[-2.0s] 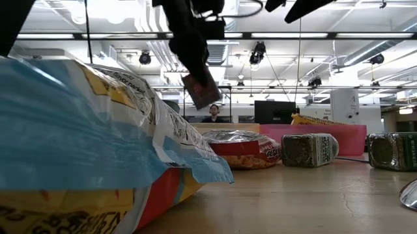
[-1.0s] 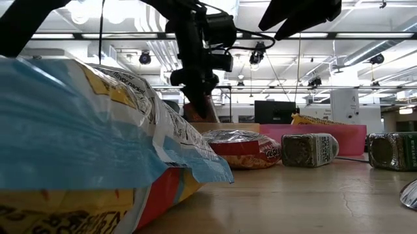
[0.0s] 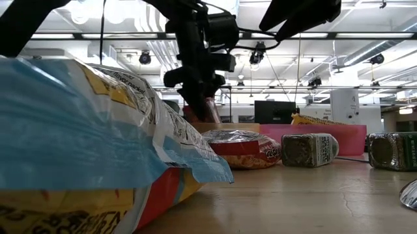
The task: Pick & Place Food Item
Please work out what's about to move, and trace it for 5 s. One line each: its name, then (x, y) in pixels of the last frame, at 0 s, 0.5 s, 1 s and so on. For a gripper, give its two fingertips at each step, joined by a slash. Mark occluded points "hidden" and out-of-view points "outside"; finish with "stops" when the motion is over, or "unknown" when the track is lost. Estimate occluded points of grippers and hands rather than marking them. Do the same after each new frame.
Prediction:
red food box: (202, 116) (199, 127) (195, 129) (194, 130) (194, 130) (192, 131) stops
robot's left gripper: (211, 117)/(204, 119) (212, 129)/(203, 132) (206, 131)/(197, 133) (206, 131)/(198, 134) (203, 130)/(196, 134) (199, 129)/(192, 133) (199, 129)/(191, 133) (200, 127)/(185, 134) (199, 113)/(188, 117) (192, 90)/(180, 81) (136, 42)/outside

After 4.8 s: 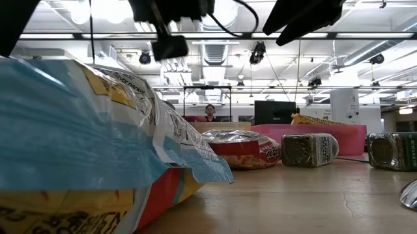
robot's left gripper: (155, 60)/(137, 23) (119, 41)/outside (63, 88)/(65, 74) (90, 67)/(58, 30) (118, 117)/(89, 109) (131, 153)/(105, 156) (132, 168)/(107, 176) (123, 174)/(120, 175) (124, 157)/(124, 157) (122, 145)/(120, 145) (105, 162)/(83, 170)
robot's right gripper: (265, 35)/(277, 45) (266, 35)/(275, 42) (260, 23)/(269, 32) (260, 22)/(266, 30) (261, 23)/(266, 29) (261, 22)/(266, 29) (261, 23)/(266, 29) (261, 23)/(266, 29) (260, 22)/(266, 29) stops

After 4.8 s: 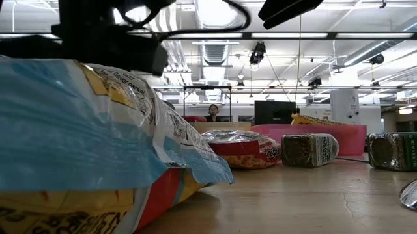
grey-handled utensil: hidden hidden hidden hidden hidden hidden (117, 85) (117, 72) hidden hidden hidden
robot's left gripper: (110, 154)/(92, 158) (102, 172)/(85, 178) (95, 179)/(95, 180) (103, 169)/(103, 169) (102, 148)/(102, 148) (103, 133)/(103, 133) (103, 83)/(103, 83) (111, 77)/(111, 77) (112, 107)/(112, 107) (97, 131)/(97, 131) (109, 132)/(109, 132)
robot's right gripper: (261, 20)/(265, 28) (261, 19)/(265, 29) (259, 16)/(263, 27) (260, 16)/(263, 28) (260, 16)/(263, 28) (259, 15)/(263, 27) (259, 15)/(263, 27) (259, 14)/(263, 27) (260, 15)/(263, 27) (259, 13)/(262, 26) (257, 11)/(260, 24)

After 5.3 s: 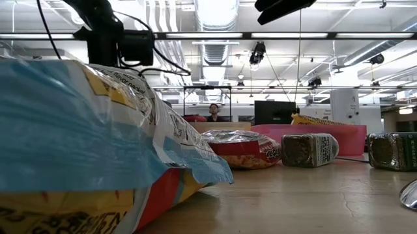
robot's left gripper: (111, 134)/(111, 134) (103, 151)/(103, 151) (104, 149)/(104, 149) (104, 148)/(101, 150) (105, 142)/(99, 144) (109, 132)/(104, 133) (103, 119)/(97, 119) (99, 92)/(98, 89) (81, 77)/(78, 71) (78, 89)/(82, 83) (58, 113)/(68, 98)
robot's right gripper: (257, 11)/(259, 24) (254, 7)/(257, 21) (255, 6)/(256, 20) (255, 6)/(255, 19) (254, 5)/(255, 19) (255, 4)/(255, 20) (256, 4)/(255, 20) (256, 3)/(256, 20) outside/(253, 18) stops

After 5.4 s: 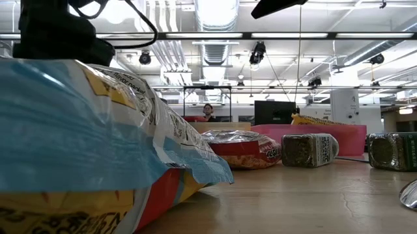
robot's left gripper: (43, 128)/(58, 112) (27, 152)/(37, 148) (26, 163)/(35, 163) (41, 164)/(39, 162) (45, 162)/(43, 159) (71, 124)/(59, 110) outside outside outside outside outside
robot's right gripper: outside/(253, 18) outside/(253, 17) outside/(253, 17) outside/(252, 16) outside/(251, 15) outside/(236, 1) outside outside outside outside outside

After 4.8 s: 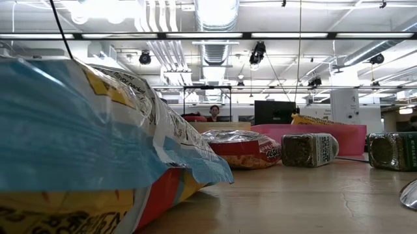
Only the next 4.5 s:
green-labelled spice jar: hidden hidden hidden (211, 49) (220, 71) (227, 90) (230, 107) (231, 123) (230, 132) (230, 133)
robot's left gripper: outside outside outside (106, 7)/outside (105, 13)/outside (103, 10)/outside (103, 11)/outside stops
robot's right gripper: outside outside outside (212, 42)/(219, 46) (228, 73)/(235, 75) (228, 82)/(235, 85) (227, 105)/(235, 106) (227, 114)/(234, 114) (224, 123)/(233, 123) (222, 123)/(234, 123)

